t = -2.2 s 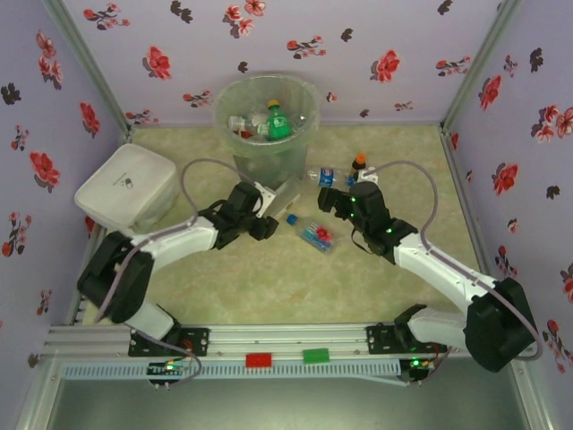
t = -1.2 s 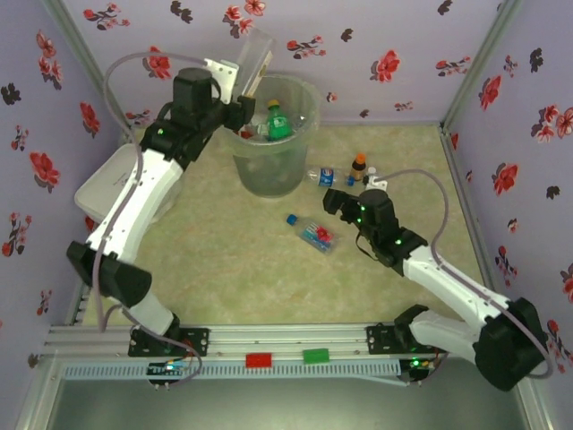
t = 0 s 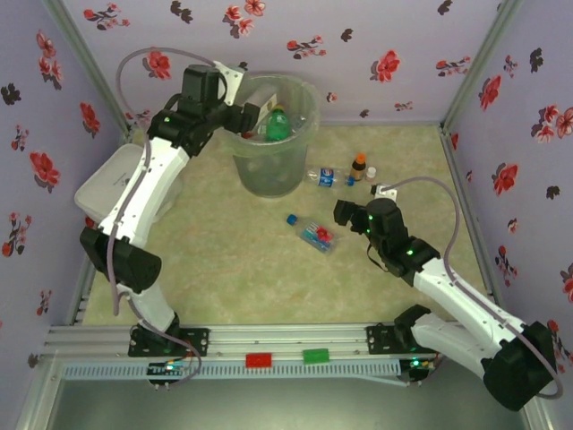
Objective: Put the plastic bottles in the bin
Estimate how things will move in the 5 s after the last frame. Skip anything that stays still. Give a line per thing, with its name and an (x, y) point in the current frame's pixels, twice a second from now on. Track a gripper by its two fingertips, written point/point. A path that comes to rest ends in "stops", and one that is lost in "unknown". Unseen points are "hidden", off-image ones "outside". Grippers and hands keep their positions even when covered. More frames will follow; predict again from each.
blue-capped bottle with red flower label: (313, 233) (313, 233) (313, 233) (313, 233) (313, 233) (314, 232) (316, 205) (306, 149) (285, 106) (283, 104) (291, 107)
robot's left gripper: (220, 97)/(250, 106) (210, 150)/(243, 151) (209, 213)/(233, 203) (211, 217)/(232, 203) (211, 216)/(231, 203) (210, 216)/(231, 203) (205, 215)/(227, 202) (203, 215)/(225, 201) (196, 216)/(218, 202) (193, 223)/(215, 209) (193, 224)/(216, 211)
robot's right gripper: (343, 201)/(374, 207) (335, 220)/(365, 222) (320, 229)/(350, 227) (304, 228)/(332, 218) (303, 242)/(326, 229) (310, 241)/(322, 234) (311, 216)/(324, 211) (309, 160)/(324, 155) (272, 114)/(287, 109) (260, 110)/(291, 101) (280, 100)/(317, 89)

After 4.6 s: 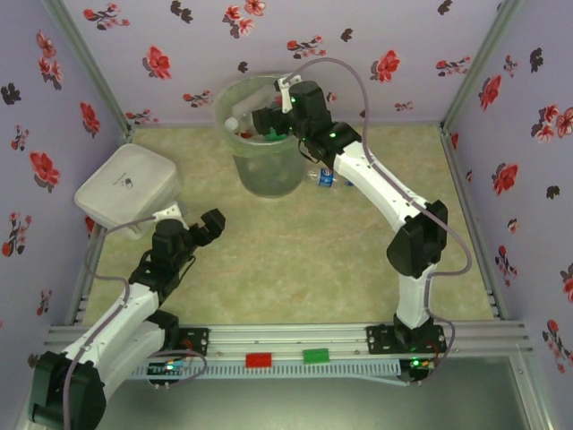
clear bottle with blue Pepsi label: (329, 177) (329, 177) (329, 177) (329, 177) (329, 177) (329, 179) (329, 183) (331, 180) (333, 175) (329, 162) (298, 119)
robot's left gripper: (192, 223)/(215, 209) (193, 225)/(216, 211) (191, 213)/(214, 199) (196, 203)/(217, 188) (194, 202)/(215, 186) (194, 202)/(215, 186) (194, 202)/(214, 186) (193, 202)/(213, 185) (192, 205)/(213, 189) (189, 211)/(208, 194) (184, 218)/(203, 201)
robot's right gripper: (260, 109)/(293, 99) (292, 105)/(329, 94) (327, 164)/(357, 153) (316, 165)/(341, 148) (312, 178)/(333, 160) (310, 182)/(329, 165) (310, 192)/(329, 176) (312, 201)/(329, 186) (321, 204)/(332, 196) (328, 160)/(343, 155) (297, 90)/(312, 86)

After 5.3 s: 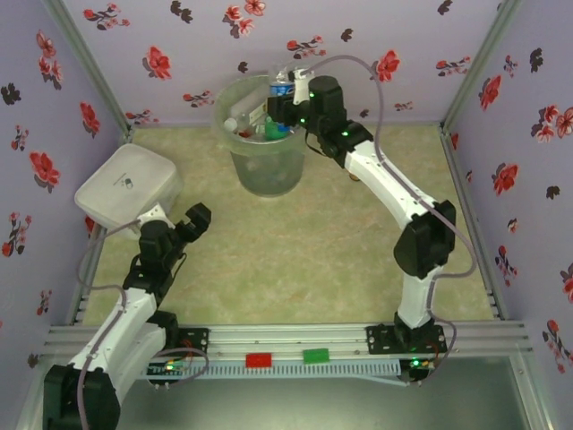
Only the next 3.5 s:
clear bottle with blue Pepsi label: (281, 96) (268, 107) (262, 113) stops
robot's left gripper: (181, 219)/(200, 203) (178, 224)/(197, 207) (167, 223)/(188, 204) (163, 201)/(191, 189) (153, 199)/(185, 193) (167, 193)/(199, 195) (153, 197)/(185, 192) (153, 196)/(185, 192)
robot's right gripper: (270, 96)/(284, 92) (253, 104)/(283, 96) (301, 126)/(337, 115) (383, 197)/(417, 200) (388, 196)/(419, 201) (395, 197)/(426, 205) stops

